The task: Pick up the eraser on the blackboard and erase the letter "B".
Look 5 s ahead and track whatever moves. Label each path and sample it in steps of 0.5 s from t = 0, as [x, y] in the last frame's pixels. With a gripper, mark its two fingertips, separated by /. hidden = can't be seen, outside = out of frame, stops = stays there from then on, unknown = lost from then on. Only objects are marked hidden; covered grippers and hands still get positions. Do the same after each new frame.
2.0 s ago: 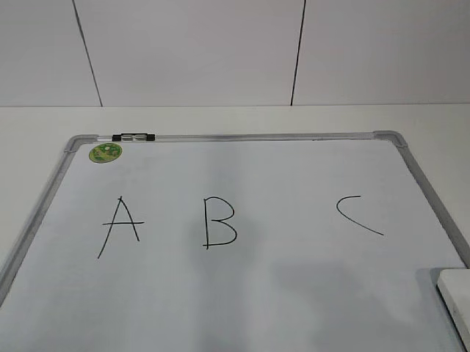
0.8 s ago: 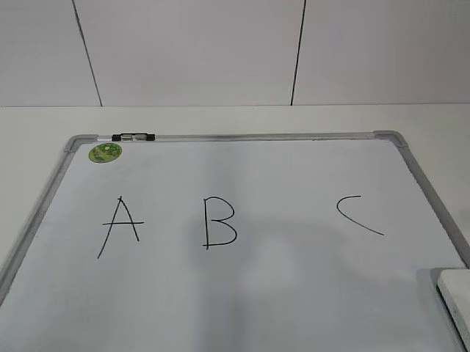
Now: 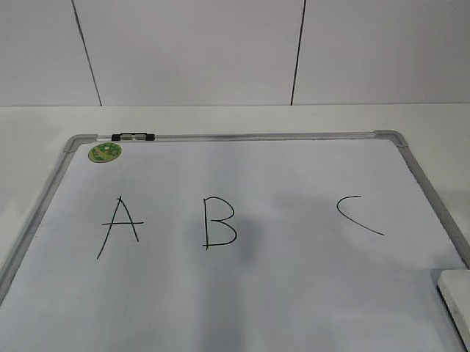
left gripper: outside [3, 199]/[0, 198] [31, 213]/[10, 212] [33, 217]/[13, 216] [35, 224]/[19, 224] [34, 226]/[26, 226] stops

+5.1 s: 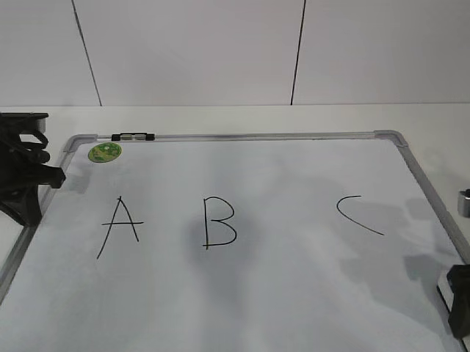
white eraser: [466, 308] [467, 307] [468, 291] [451, 234] [397, 205] [329, 206] [265, 207] [256, 212] [213, 244] [233, 228] [280, 197]
right gripper: [457, 337]/[469, 334] [458, 340]/[469, 335] [462, 323]/[469, 319] [430, 248]/[468, 240] [369, 208]/[422, 197] [303, 211]/[351, 197] [242, 214]/[286, 198] [232, 220]/[276, 203] [186, 255]/[232, 228] [208, 235]/[253, 214] [256, 202]/[300, 188]

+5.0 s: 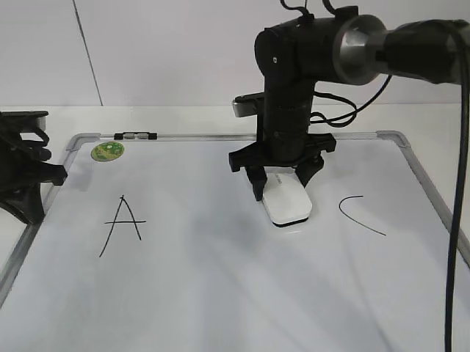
white eraser: [283, 196] [247, 215] [231, 228] [229, 231] [262, 209] [295, 164] [382, 160] [441, 166] [435, 187] [429, 196] [425, 203]
right gripper: [258, 200]/[303, 187] [223, 222]/[267, 203] [205, 235]/[250, 214] [201, 238]/[247, 216] [236, 215]/[281, 199] [267, 169]/[317, 155] [350, 164]/[407, 152] [412, 170]/[464, 162] [405, 189]/[462, 182] [401, 199]/[456, 194] [398, 208]/[451, 204]

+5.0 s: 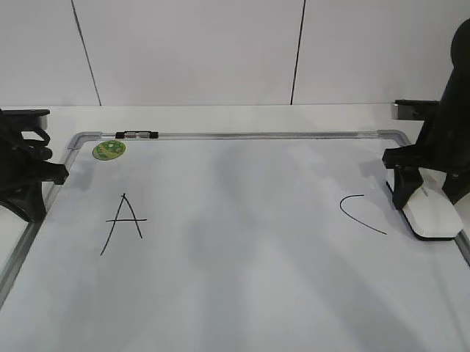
left gripper: [38, 221]/[30, 221] [38, 221]/[30, 221] [38, 221]/[30, 221] [38, 221]/[30, 221] [30, 214]/[17, 212] [9, 197]/[1, 192] outside outside outside outside outside
right gripper: [398, 209]/[450, 205] [399, 211]/[450, 206] [399, 181]/[449, 180] [399, 144]/[447, 147] [413, 106]/[466, 111] outside outside outside outside outside outside

